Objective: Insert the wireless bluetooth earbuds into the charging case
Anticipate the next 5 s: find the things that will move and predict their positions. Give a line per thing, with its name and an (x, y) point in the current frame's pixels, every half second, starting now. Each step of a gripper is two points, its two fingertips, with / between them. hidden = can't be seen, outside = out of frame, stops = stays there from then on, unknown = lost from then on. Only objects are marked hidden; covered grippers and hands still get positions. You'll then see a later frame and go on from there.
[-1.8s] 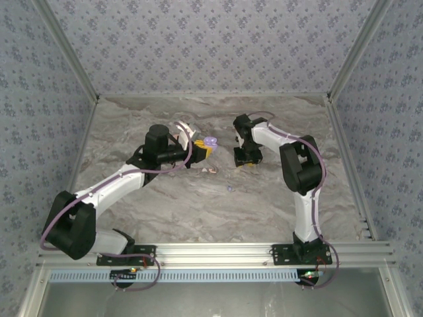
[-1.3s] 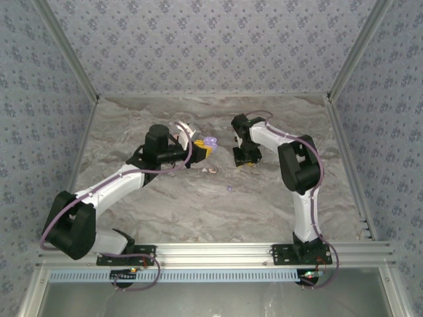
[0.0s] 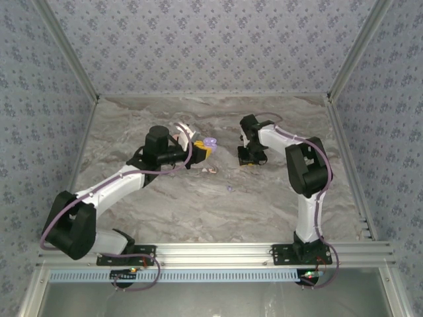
purple charging case: (210, 145) (211, 148) (211, 151) (213, 149) (215, 147) (218, 145) (221, 143) stops
robot's left gripper: (208, 148)/(210, 150) (211, 153)/(213, 155) (210, 154)/(213, 155) (211, 152)/(214, 153) (214, 150)/(216, 152) (218, 148)/(220, 150) (221, 145)/(223, 146) stops
robot's right gripper: (243, 165)/(247, 165) (242, 163)/(246, 164) (241, 159)/(244, 160) (238, 145)/(241, 146) (232, 138)/(235, 139) (224, 134)/(227, 134) (221, 133)/(224, 133) (221, 133)/(224, 133) (221, 133)/(225, 133) (221, 135)/(224, 135) (220, 136)/(225, 136)

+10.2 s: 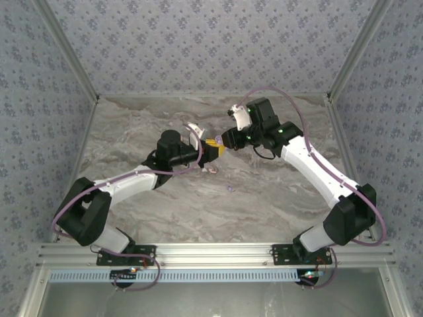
purple charging case: (221, 143) (213, 140) (206, 141) (201, 144) stops
purple earbud: hidden (216, 139) (209, 141) (205, 144) stops
robot's left gripper: (220, 145)/(222, 147) (212, 143)/(214, 145) (204, 145)/(206, 147) (199, 148)/(202, 150) stops
robot's right gripper: (222, 139)/(227, 138) (236, 145)/(243, 143) (235, 178)/(243, 177) (228, 188)/(237, 186) (227, 190)/(236, 188) (230, 189)/(235, 187) (237, 179)/(241, 178) (236, 177)/(245, 173) (233, 176)/(238, 174) (233, 181)/(235, 180) (240, 178)/(242, 177)

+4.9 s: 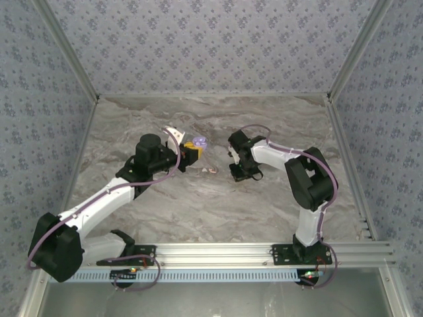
purple charging case: (200, 143) (200, 143) (200, 143) (200, 143) (200, 143) (200, 143) (200, 143) (200, 143) (201, 144) (203, 147) (211, 155)
purple earbud: (204, 143) (204, 143) (204, 143) (204, 143) (204, 143) (204, 143) (204, 143) (204, 143) (204, 144) (206, 146) (214, 153)
robot's left gripper: (198, 147)/(200, 149) (198, 147)/(200, 149) (198, 147)/(200, 149) (198, 147)/(200, 149) (198, 147)/(200, 149) (198, 148)/(200, 149) (198, 148)/(200, 150) (198, 148)/(200, 150) (198, 148)/(200, 150) (200, 150)/(203, 151) (209, 158)/(212, 159)
robot's right gripper: (238, 179)/(240, 179) (240, 177)/(244, 176) (234, 172)/(243, 170) (233, 173)/(242, 172) stops

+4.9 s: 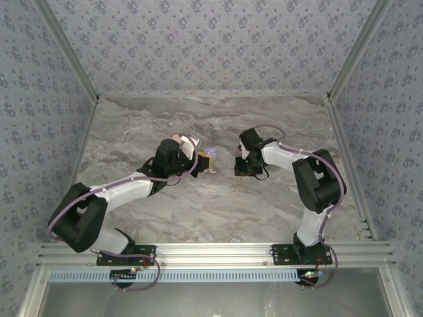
purple charging case: (210, 154) (212, 158) (214, 160) (216, 161) (217, 163) (218, 161) (218, 159) (218, 158) (218, 158) (217, 156) (221, 152)
purple earbud: (213, 153) (215, 157) (217, 158) (219, 160) (221, 162) (221, 160) (221, 158) (221, 158) hidden (221, 155) (224, 151)
robot's left gripper: (208, 157)/(211, 158) (211, 161)/(213, 162) (212, 164)/(214, 165) (215, 166)/(217, 167) (216, 166)/(218, 168) (218, 162)/(220, 163) (218, 160)/(220, 162) (218, 160)/(220, 162) (218, 161)/(220, 162) (217, 159)/(219, 160) (220, 155)/(221, 157)
robot's right gripper: (238, 174)/(242, 174) (238, 169)/(242, 170) (233, 159)/(237, 160) (227, 156)/(230, 156) (223, 152)/(226, 153) (221, 151)/(224, 152) (221, 151)/(224, 152) (220, 153)/(224, 153) (219, 154)/(224, 154) (221, 150)/(228, 150) (236, 141)/(241, 142)

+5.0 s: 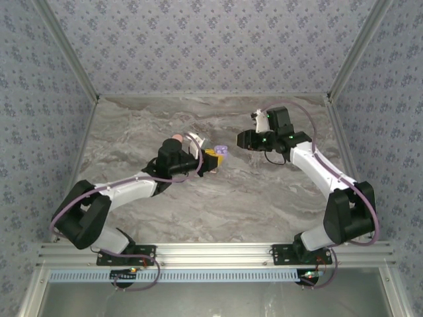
purple charging case: (221, 152) (225, 155) (226, 155) (223, 154) (219, 152) hidden hidden (210, 127) stops
robot's left gripper: (219, 155)/(221, 157) (223, 157)/(225, 159) (224, 158)/(225, 161) (223, 159)/(224, 161) (210, 150)/(212, 151) (200, 132)/(203, 132) (205, 127)/(208, 126) (207, 129)/(210, 128) (202, 129)/(213, 127) (188, 121)/(202, 121) (168, 130)/(185, 130)
robot's right gripper: (236, 141)/(241, 142) (232, 145)/(235, 145) (227, 147)/(230, 148) (227, 150)/(229, 150) (238, 145)/(241, 145) (242, 148)/(246, 148) (243, 150)/(247, 150) (240, 152)/(244, 153) stops

